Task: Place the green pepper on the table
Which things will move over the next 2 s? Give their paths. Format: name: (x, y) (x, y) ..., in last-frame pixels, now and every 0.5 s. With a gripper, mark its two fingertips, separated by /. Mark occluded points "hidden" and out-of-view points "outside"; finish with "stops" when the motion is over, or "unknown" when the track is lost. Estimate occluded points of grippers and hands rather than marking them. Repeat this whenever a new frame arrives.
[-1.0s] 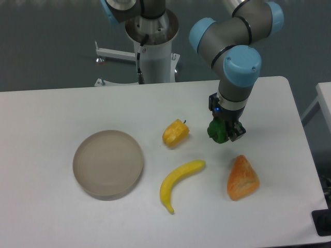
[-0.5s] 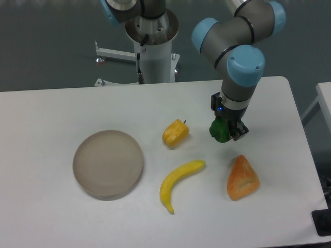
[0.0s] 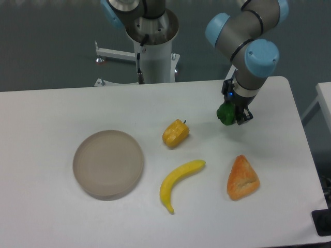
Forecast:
gripper: (232, 114)/(230, 110) (229, 115)/(227, 110) (231, 122)/(222, 101) (239, 128)/(225, 106) (242, 153)/(224, 131)

